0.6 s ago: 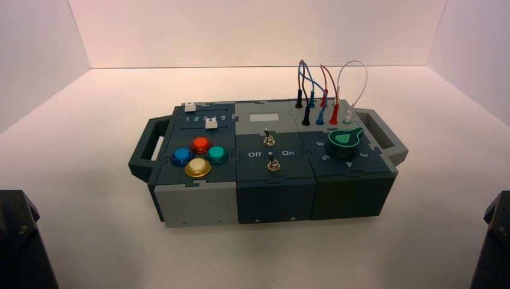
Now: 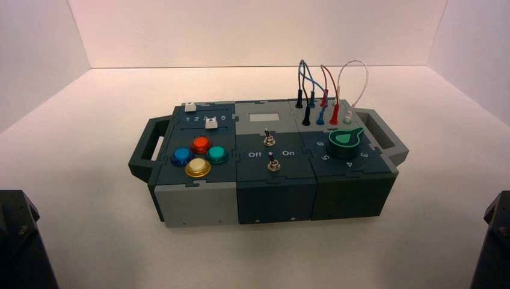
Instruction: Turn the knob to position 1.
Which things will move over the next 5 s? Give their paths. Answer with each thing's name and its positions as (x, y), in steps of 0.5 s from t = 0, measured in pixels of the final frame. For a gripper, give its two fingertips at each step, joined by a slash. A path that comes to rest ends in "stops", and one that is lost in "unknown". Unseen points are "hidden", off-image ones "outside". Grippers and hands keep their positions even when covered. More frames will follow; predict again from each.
robot's left gripper: outside outside (157, 21)/(157, 21) (173, 31)/(173, 31) stops
robot's right gripper: outside (450, 15)/(450, 15) (419, 60)/(420, 60) (397, 107)/(397, 107) (381, 132)/(381, 132) (374, 137)/(374, 137) (367, 134)/(367, 134) (361, 131)/(361, 131) (350, 128)/(350, 128) (346, 125)/(346, 125) (340, 126)/(340, 126)

